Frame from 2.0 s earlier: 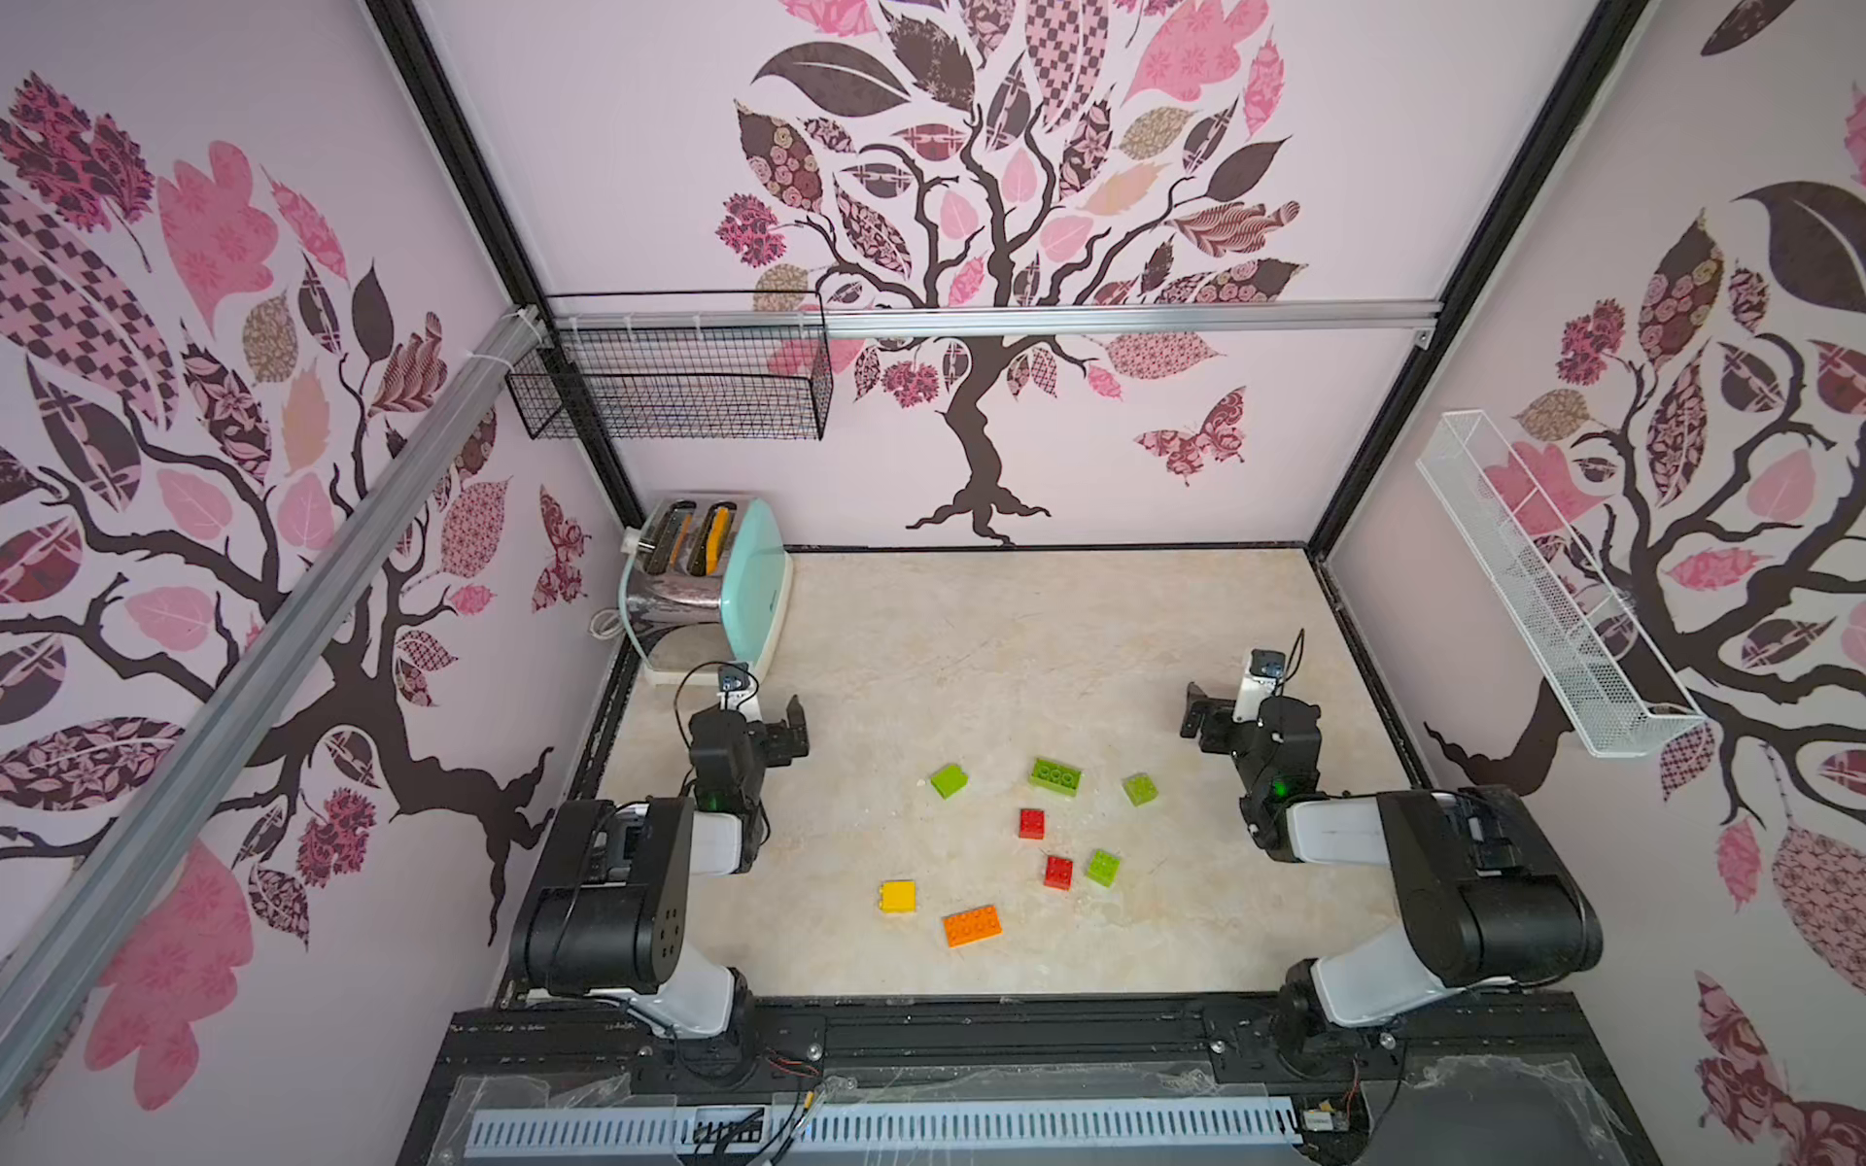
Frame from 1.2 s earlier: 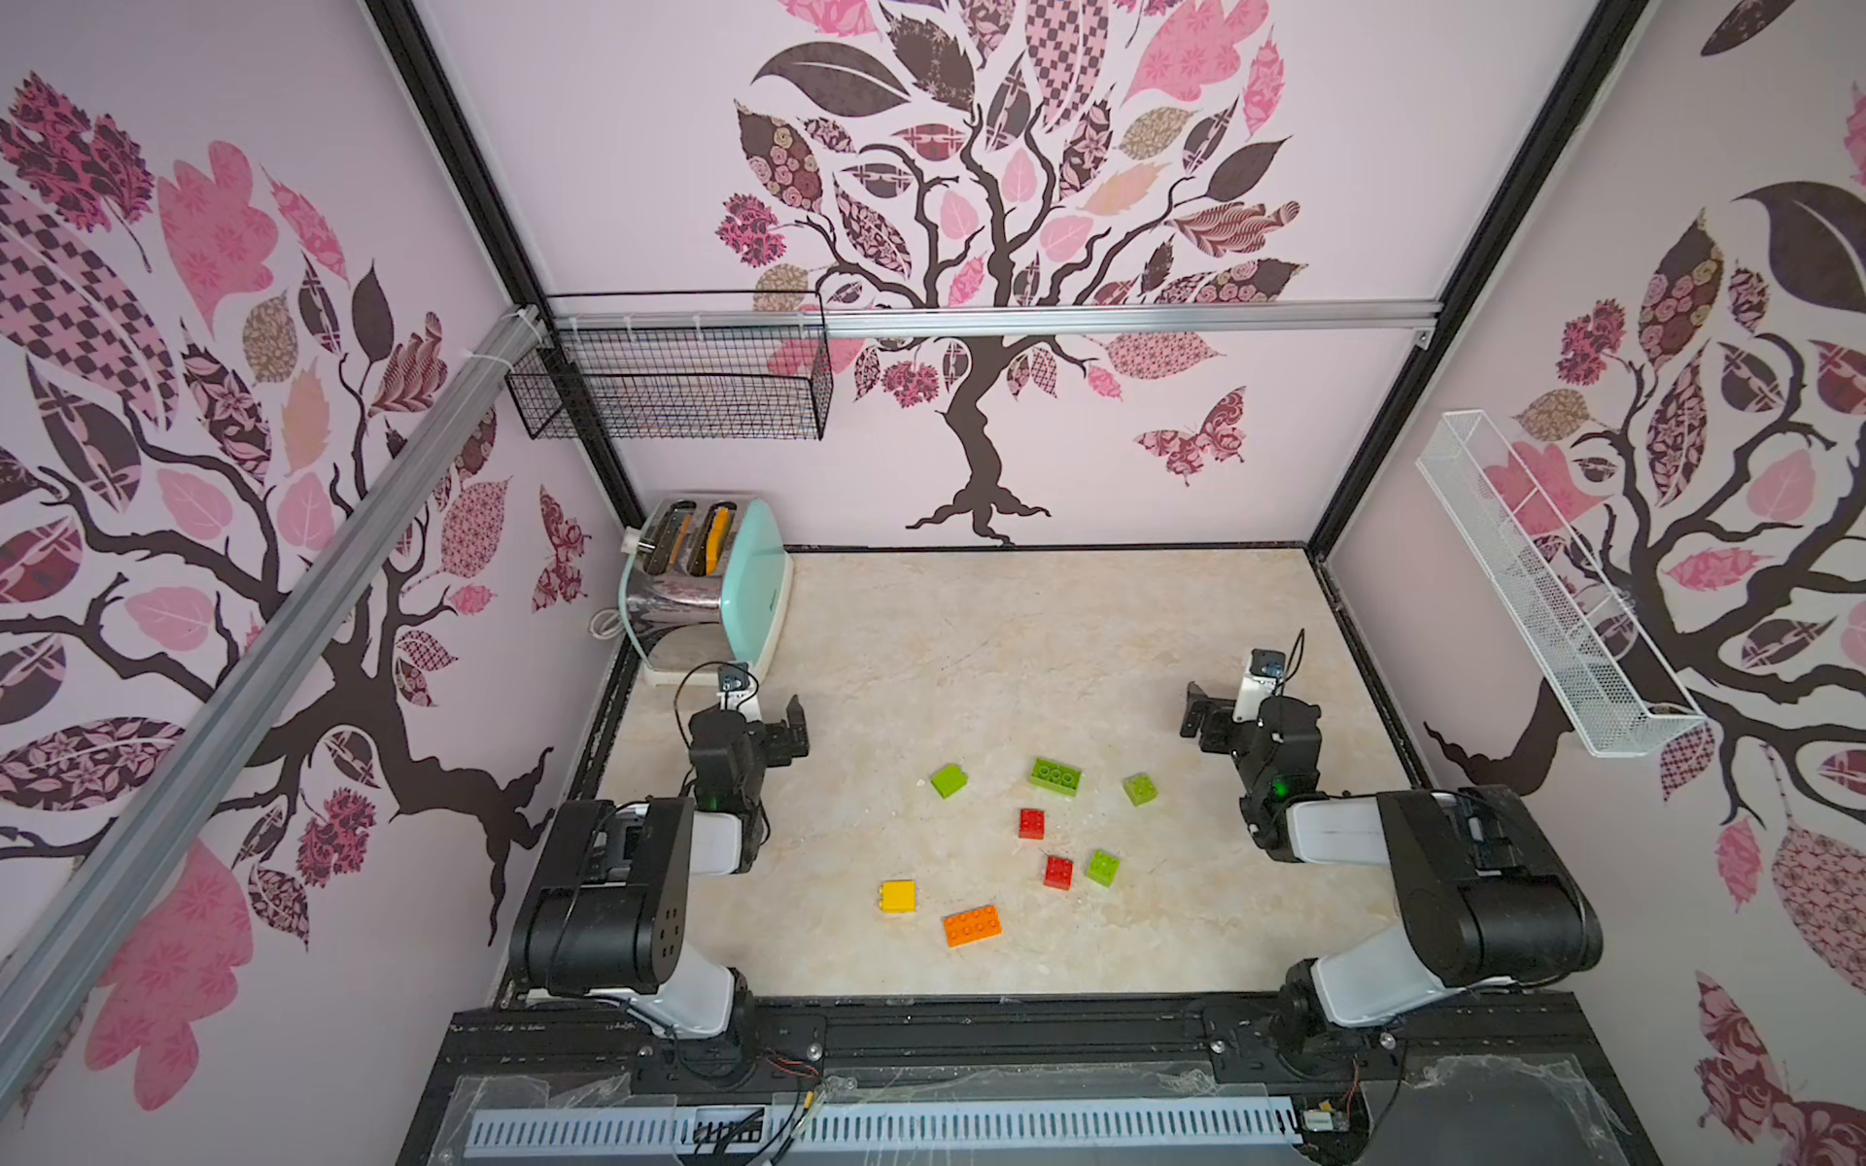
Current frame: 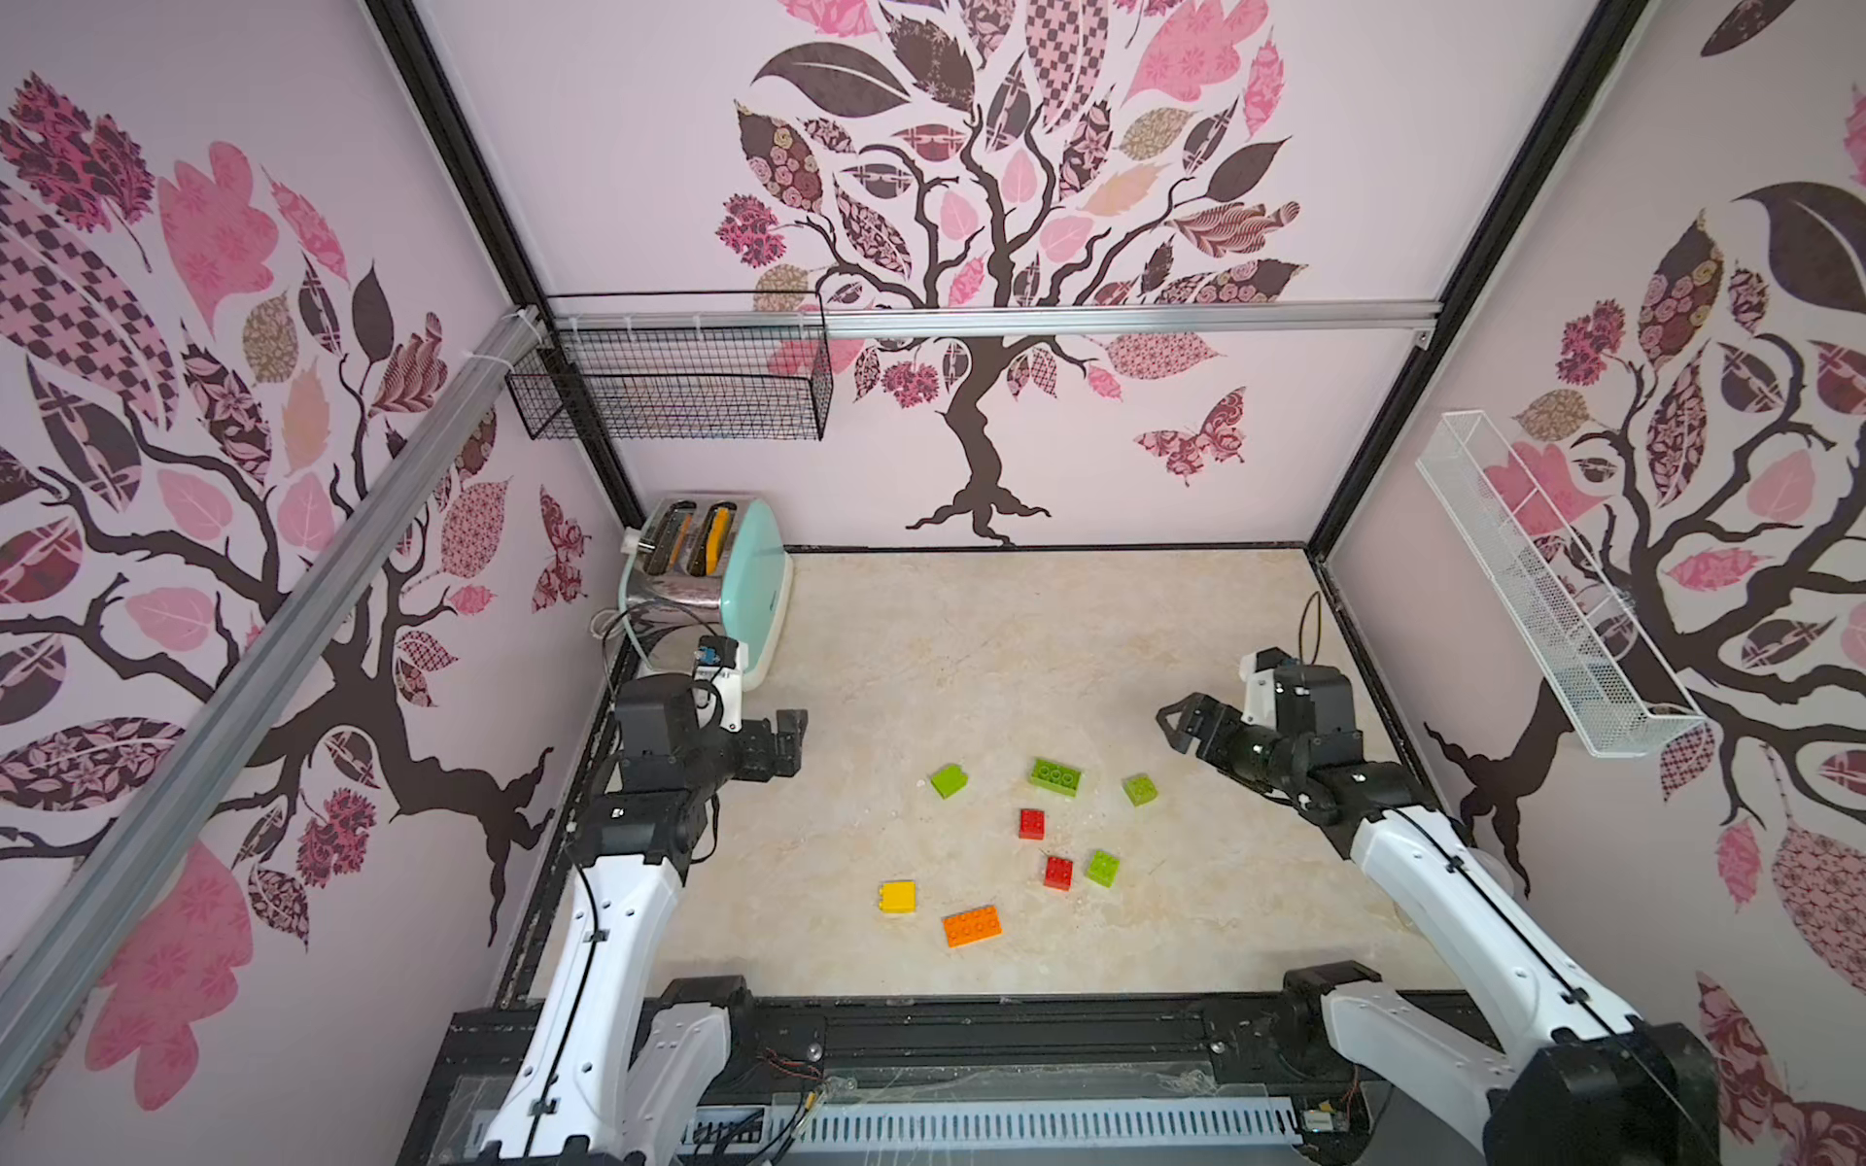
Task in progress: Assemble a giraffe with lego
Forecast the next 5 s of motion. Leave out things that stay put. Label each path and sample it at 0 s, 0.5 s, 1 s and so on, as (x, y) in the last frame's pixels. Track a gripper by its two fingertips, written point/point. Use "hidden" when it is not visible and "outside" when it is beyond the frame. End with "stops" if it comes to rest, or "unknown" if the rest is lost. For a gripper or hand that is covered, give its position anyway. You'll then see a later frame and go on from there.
robot's left gripper: (730, 709)/(805, 714) (746, 710)/(818, 718) (749, 708)/(821, 717) (753, 707)/(824, 717) (756, 707)/(827, 718) (757, 708)/(827, 719) (769, 711)/(836, 722) (836, 731)/(890, 743) (889, 748)/(939, 769) (920, 755)/(967, 777) (933, 768)/(964, 786)
robot's right gripper: (1157, 714)/(1207, 743) (1078, 735)/(1124, 752) (1005, 730)/(1044, 737) (1001, 772)/(1042, 777) (1026, 816)/(1068, 822) (1025, 814)/(1067, 820) (1017, 788)/(1059, 790) (1060, 799)/(1105, 799) (1110, 822)/(1160, 823) (1121, 832)/(1171, 835) (1120, 833)/(1171, 836)

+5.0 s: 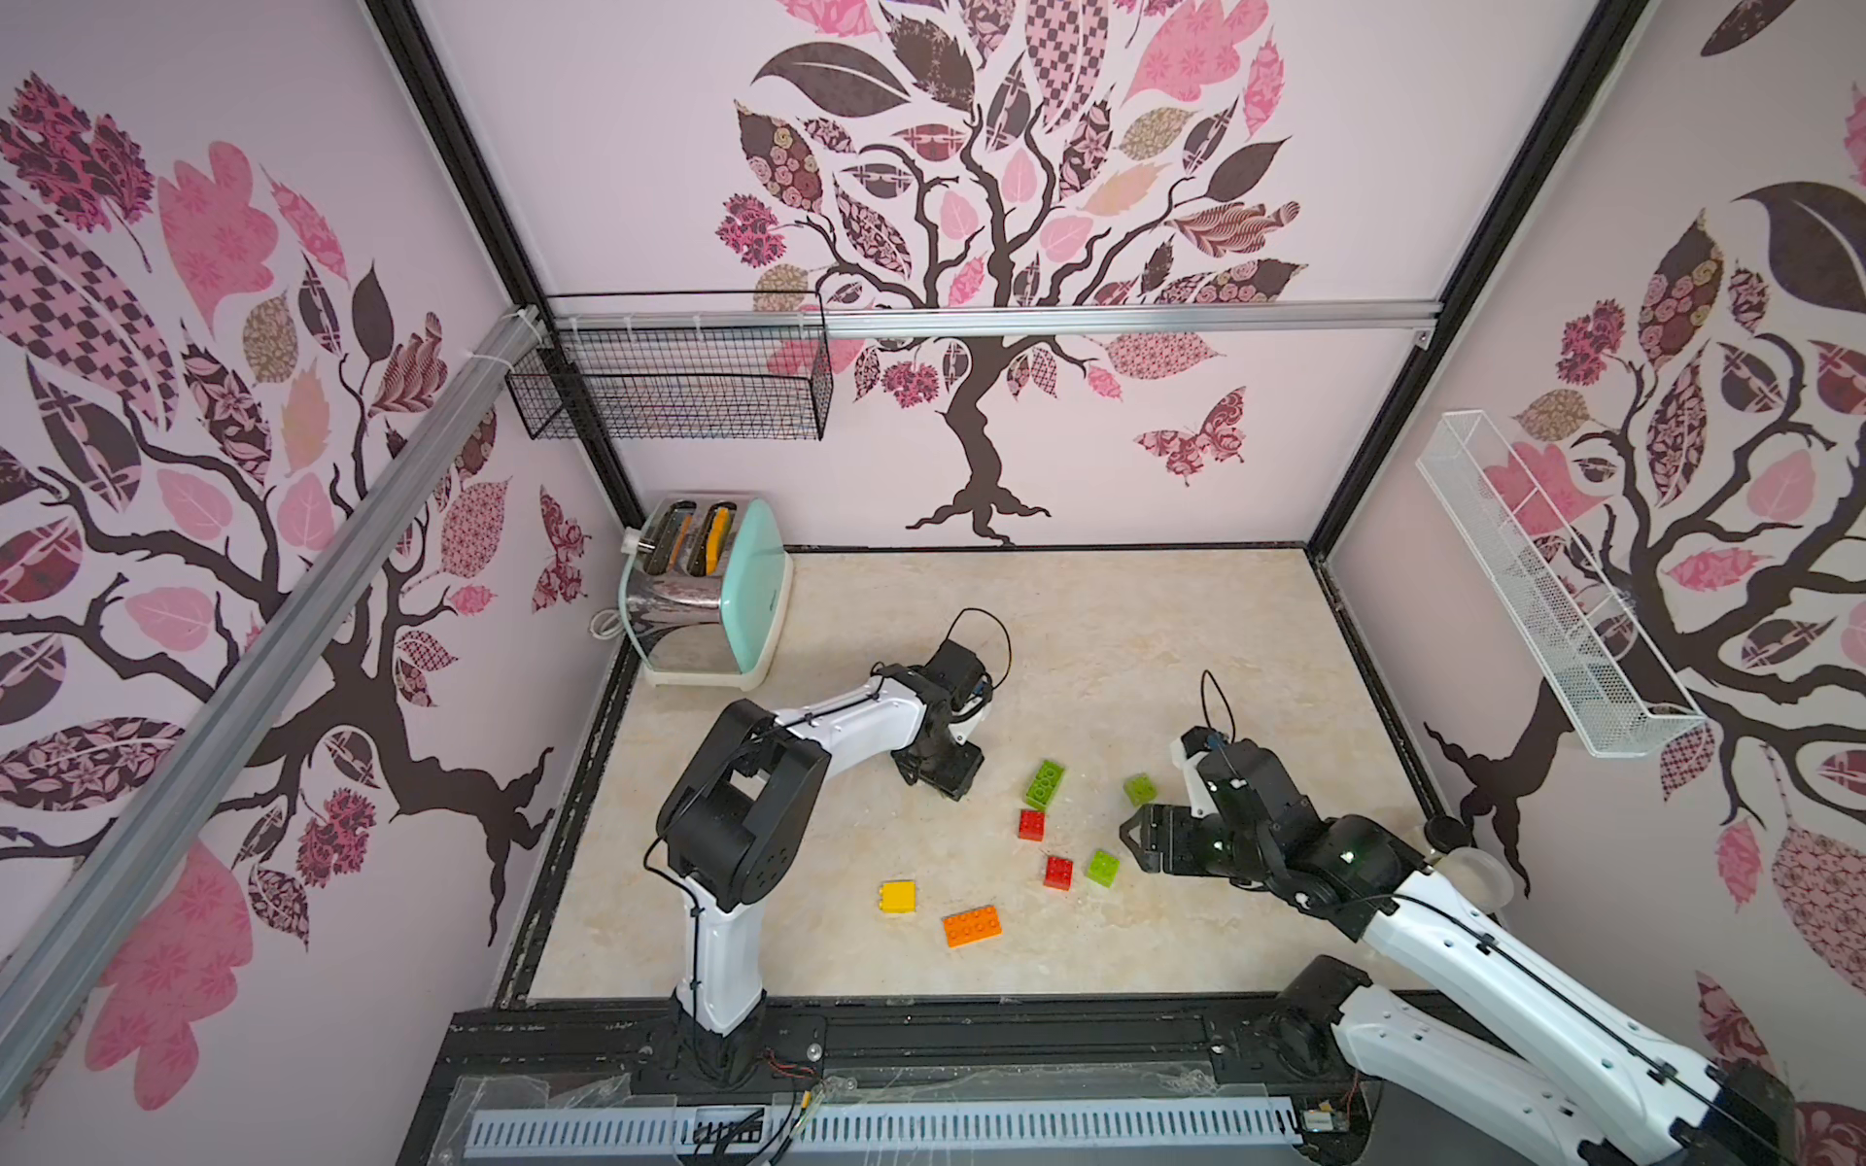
small green lego brick: hidden (942, 778) (951, 755) (932, 737) (934, 721) (942, 713) (974, 727) (1015, 748) hidden hidden hidden
robot's left gripper: (933, 769)/(965, 787) (937, 765)/(956, 774) (948, 735)/(970, 736) (928, 743)/(936, 723) (929, 721)/(935, 699) (944, 714)/(948, 693) (943, 720)/(951, 689) (907, 697)/(952, 684) (889, 709)/(941, 724) (835, 698)/(894, 717) (825, 745)/(884, 772)
robot's right gripper: (1120, 833)/(1171, 836) (1120, 833)/(1171, 836) (1097, 807)/(1139, 812) (969, 769)/(1009, 765) (925, 747)/(965, 745) (929, 716)/(947, 714) (943, 714)/(951, 712) (1012, 753)/(1020, 751) (1066, 770)/(1074, 767) (1057, 757)/(1064, 750) (1047, 784)/(1052, 777)

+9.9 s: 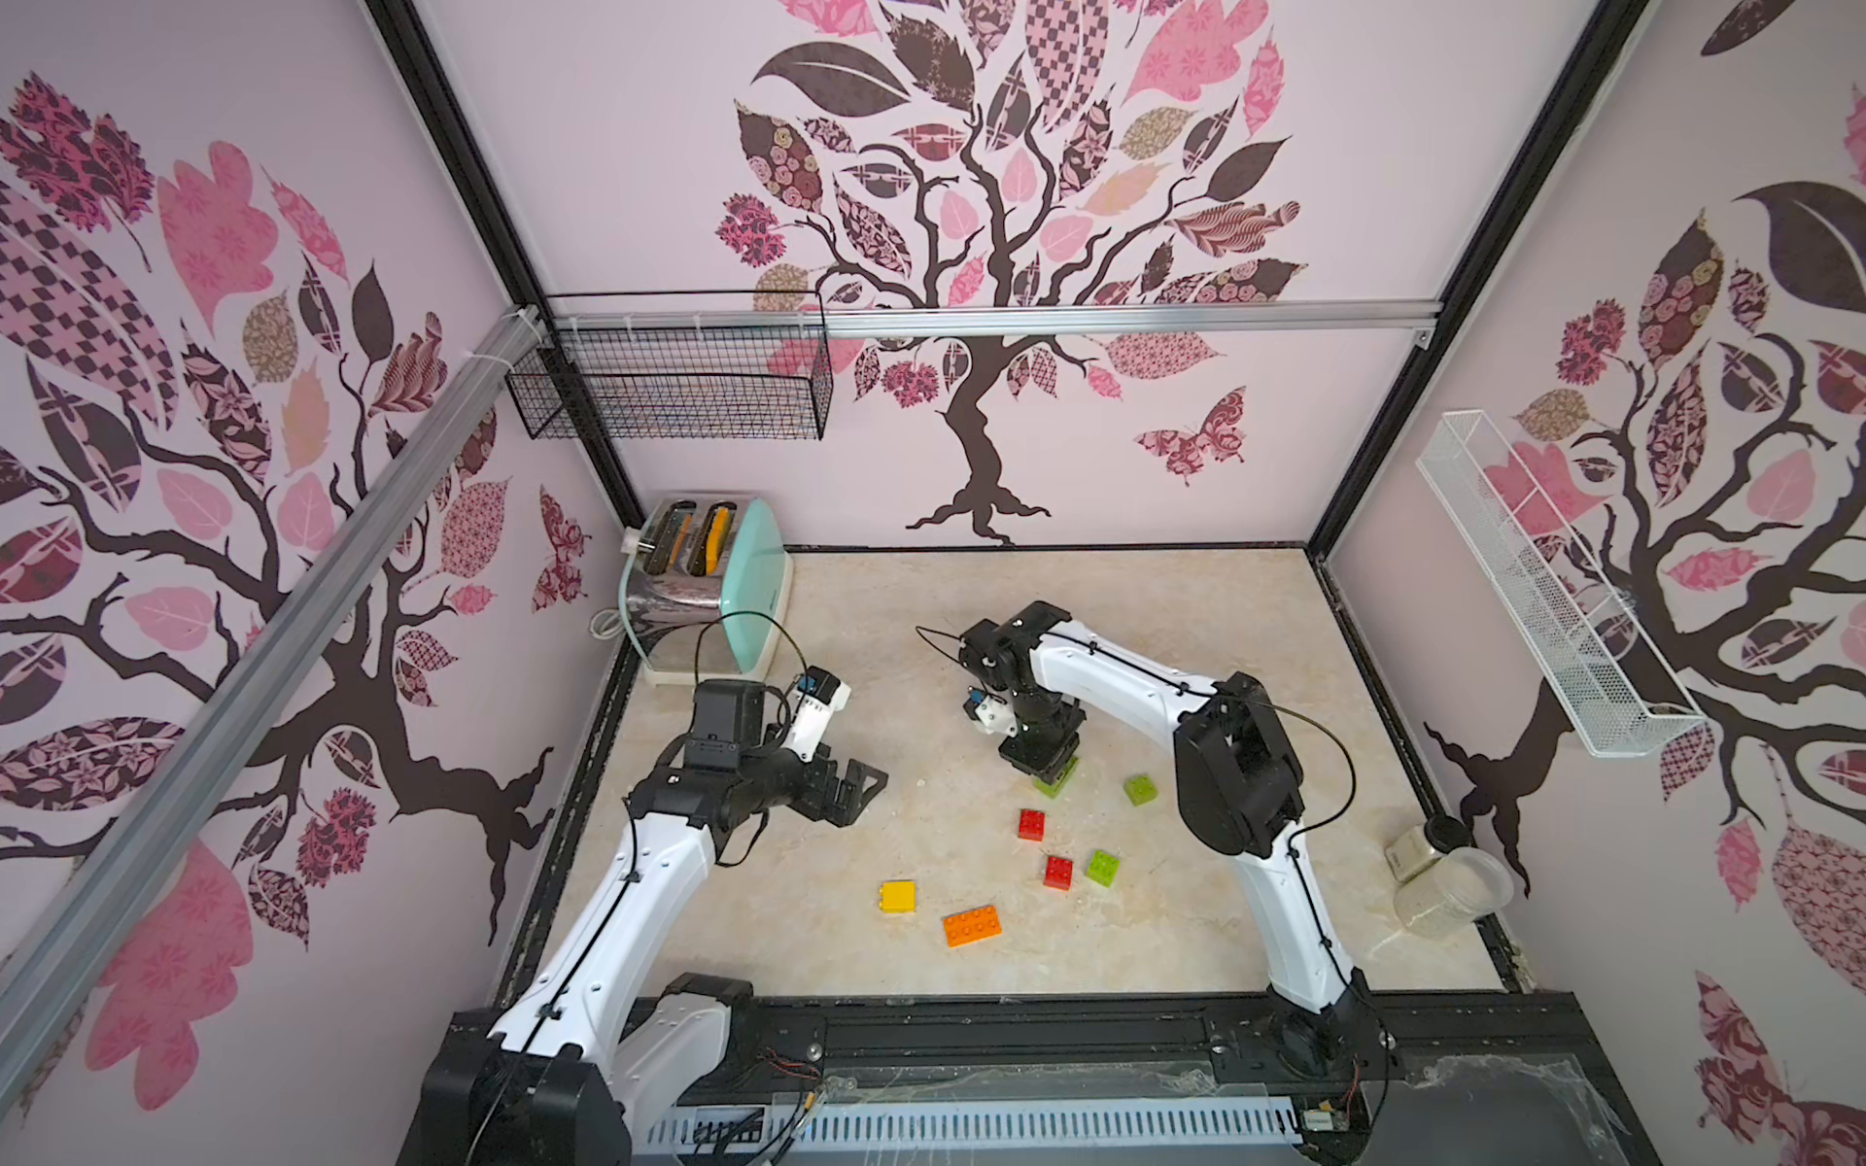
long green lego brick: (1055, 775) (1053, 777) (1054, 778) (1057, 780) (1062, 783) (1064, 787) (1064, 787) (1074, 799) stops
robot's left gripper: (829, 751)/(884, 779) (829, 752)/(884, 779) (828, 752)/(884, 780) (828, 752)/(884, 780) (828, 752)/(884, 780) (828, 752)/(884, 780) (827, 763)/(879, 806) (835, 808)/(877, 865) (853, 831)/(881, 899) (872, 854)/(885, 923) (886, 883)/(891, 924)
robot's right gripper: (1048, 781)/(1053, 774) (1048, 782)/(1053, 775) (1052, 787)/(1057, 780) (1053, 788)/(1057, 781) (1063, 795)/(1067, 787) (1027, 788)/(1045, 762) (1034, 733)/(1062, 713) (1054, 770)/(1082, 754) (1076, 792)/(1105, 777) (1119, 757)/(1159, 747) (1145, 775)/(1217, 774)

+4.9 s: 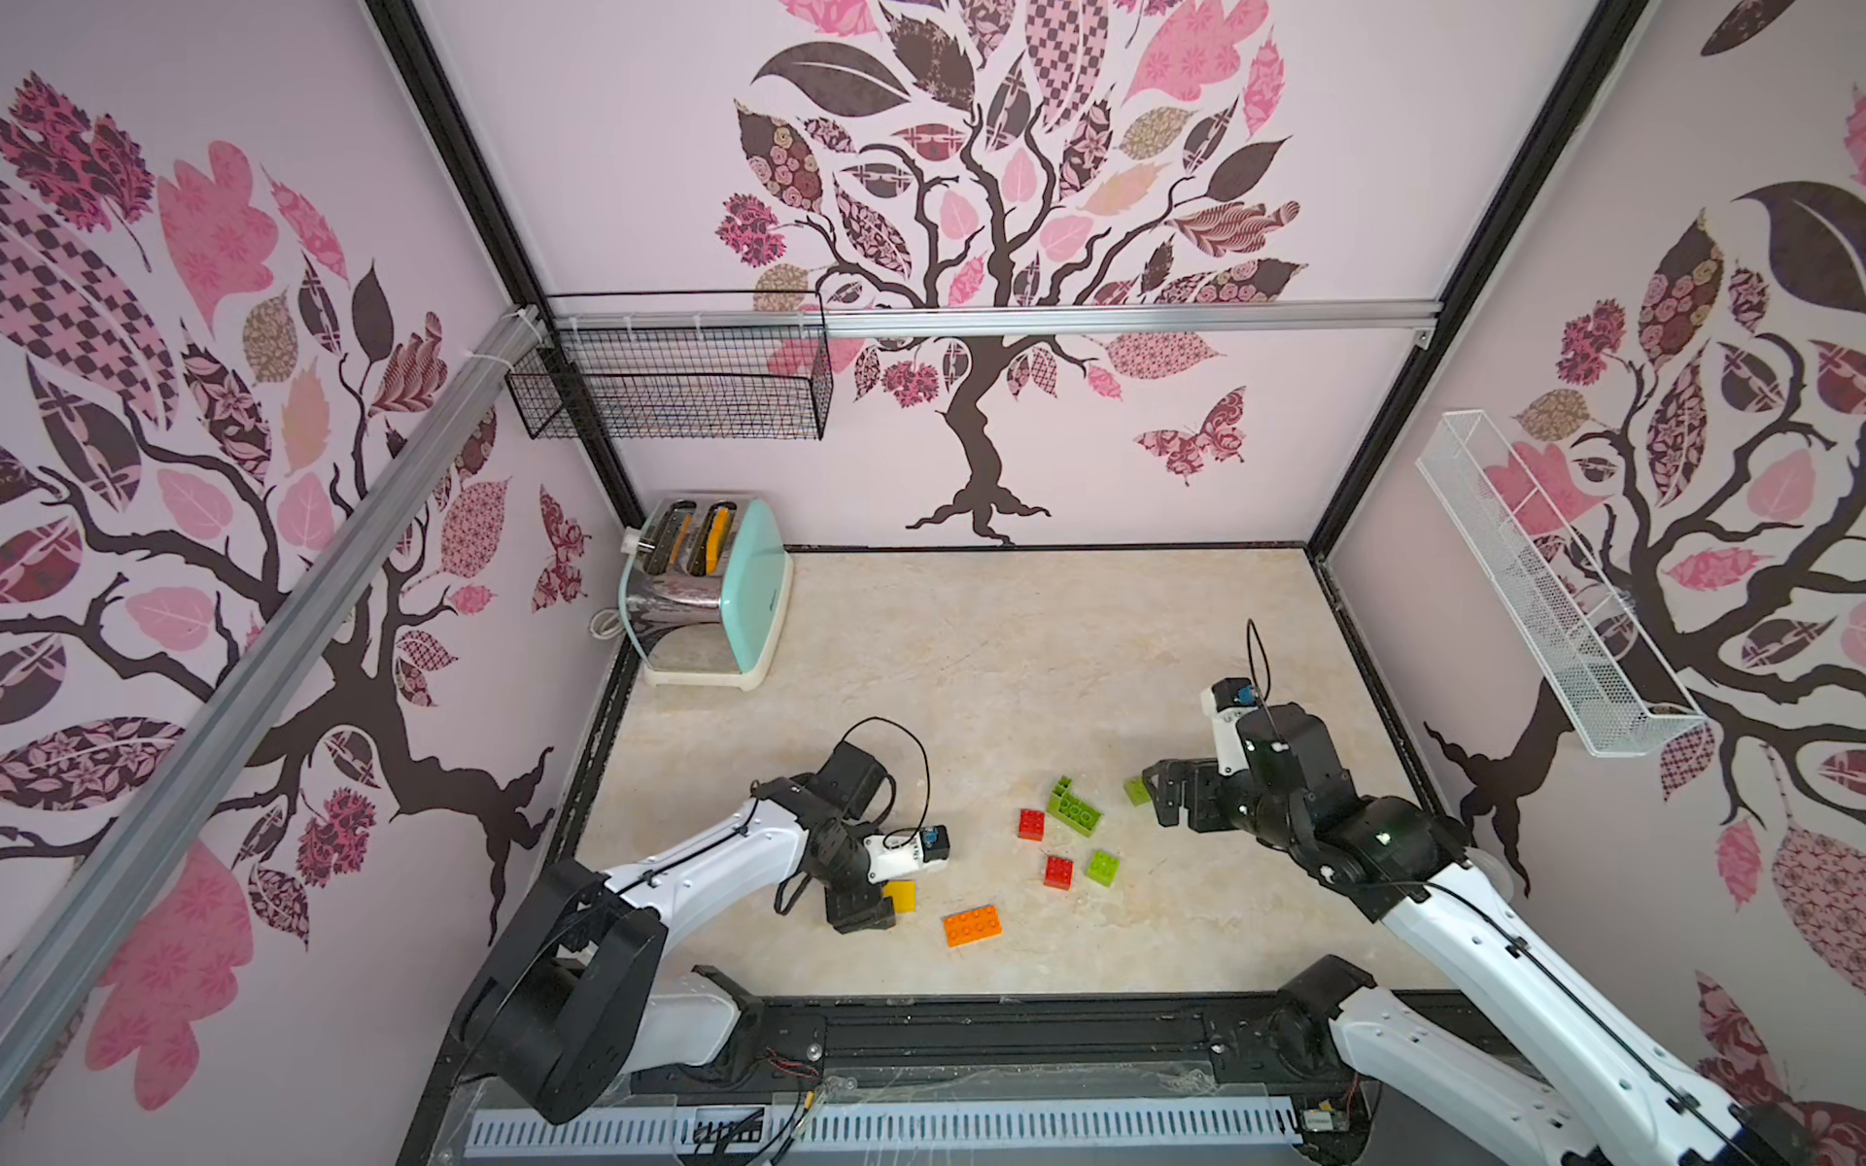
yellow lego brick: (898, 898) (910, 904) (912, 904) (937, 849) (994, 785) (1008, 778) (1009, 780) (1026, 791) hidden hidden hidden
robot's left gripper: (884, 879)/(890, 925) (894, 885)/(899, 925) (902, 895)/(905, 924) (923, 840)/(927, 866) (993, 767)/(998, 792) (998, 773)/(1003, 798) (998, 774)/(1004, 798) (992, 767)/(1003, 814) (909, 756)/(939, 817) (868, 750)/(910, 796) (866, 751)/(909, 797)
robot's right gripper: (1143, 775)/(1215, 771) (1140, 778)/(1205, 789) (1139, 787)/(1199, 800) (1108, 786)/(1147, 808) (1056, 778)/(1074, 800) (1018, 753)/(1032, 769) (1007, 769)/(1017, 780) (1012, 781)/(1018, 786) (1095, 778)/(1104, 782) (1112, 784)/(1121, 788) (1091, 781)/(1100, 785)

